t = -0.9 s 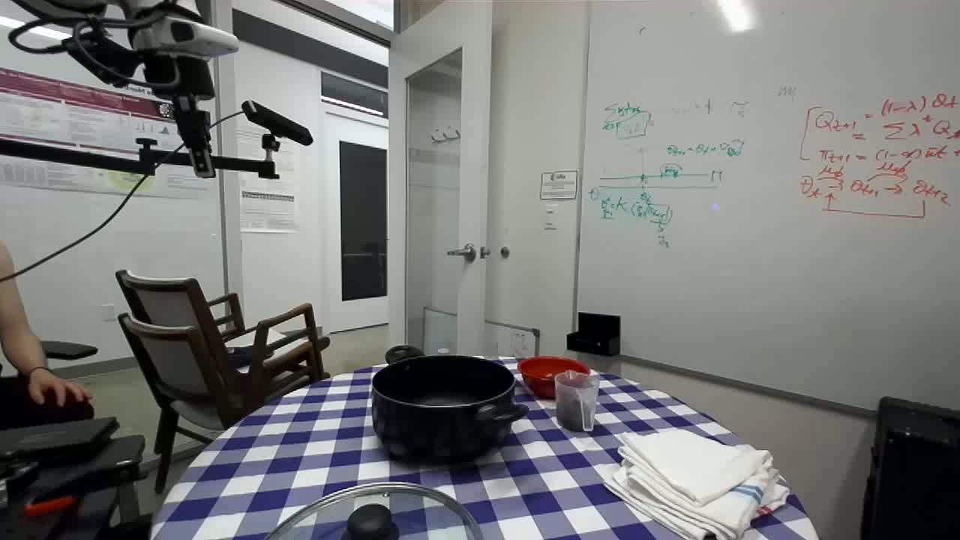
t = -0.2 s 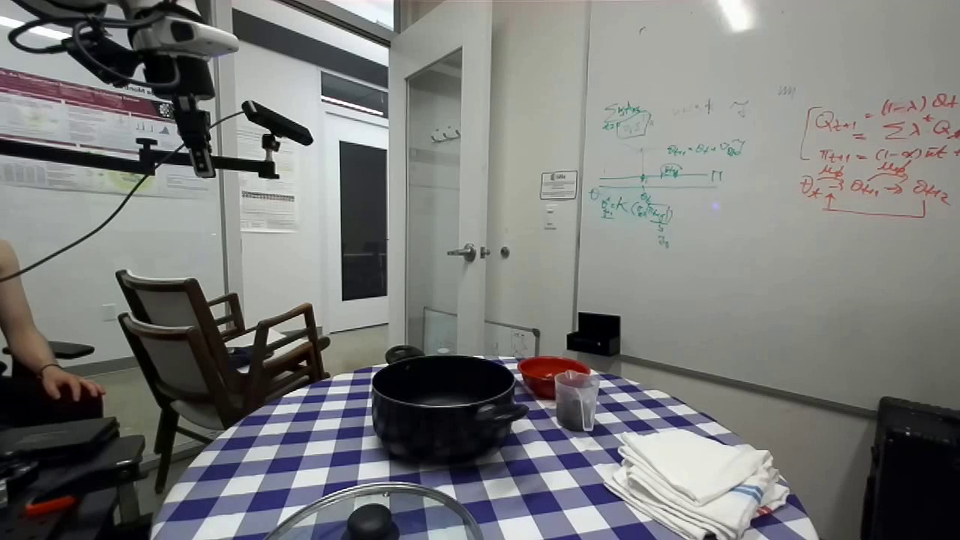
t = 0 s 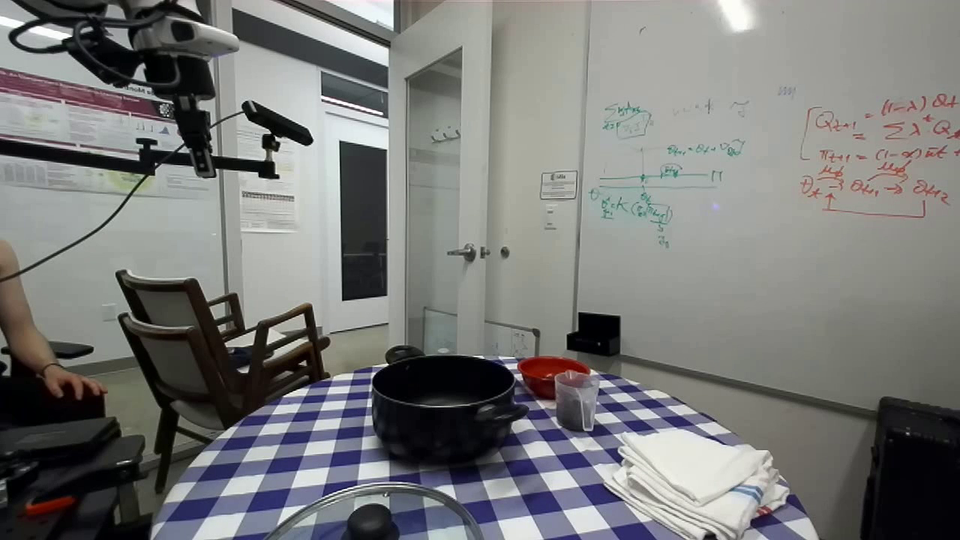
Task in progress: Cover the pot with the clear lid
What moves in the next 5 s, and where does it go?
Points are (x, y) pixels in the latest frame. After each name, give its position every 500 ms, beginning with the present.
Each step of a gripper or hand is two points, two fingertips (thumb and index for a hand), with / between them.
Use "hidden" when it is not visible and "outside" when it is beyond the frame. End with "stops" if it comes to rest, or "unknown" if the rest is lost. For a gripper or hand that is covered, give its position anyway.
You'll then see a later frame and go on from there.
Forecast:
hand on the right: (106, 390)/(98, 395) (103, 392)/(94, 396) (99, 395)/(89, 401) (96, 397)/(87, 405) (95, 400)/(84, 409) (92, 405)/(80, 414) (88, 410)/(75, 418) stops
gripper: (209, 175)/(213, 177) (232, 225)/(245, 224) (255, 323)/(283, 309) (249, 425)/(294, 392) (287, 465)/(332, 423) (324, 495)/(368, 449) (347, 527)/(393, 477) outside/(393, 502) outside/(386, 523) outside/(387, 522) outside/(384, 517)

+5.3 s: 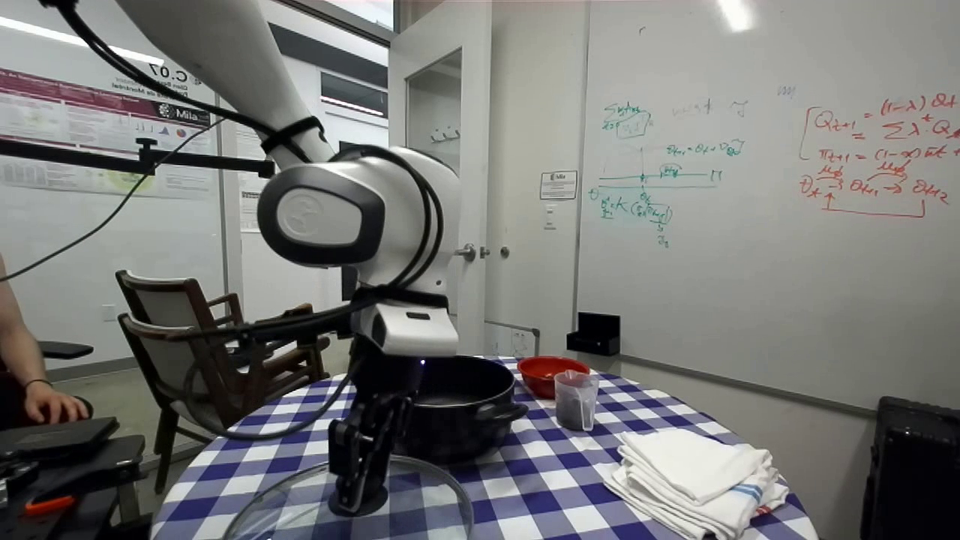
clear glass lid with black knob: (350, 517) (353, 401) (369, 313) (403, 297) (430, 317) (436, 338) (438, 357) (441, 364) (443, 369) stops
hand on the left: outside outside (97, 316)/(97, 328) (123, 345)/(126, 357) (119, 365)/(124, 377) (114, 380)/(118, 392) (112, 389)/(115, 401) (108, 394)/(113, 406) stops
hand on the right: (89, 409)/(75, 418) (100, 404)/(90, 411) (115, 396)/(107, 402) (130, 389)/(123, 397) stops
gripper: (350, 510)/(374, 486) (338, 395)/(364, 385) (376, 270)/(387, 272) (405, 278)/(408, 277) (435, 299)/(435, 294) (437, 327)/(438, 321) (441, 341)/(443, 333) (443, 349)/(446, 341) (445, 353)/(448, 345) stops

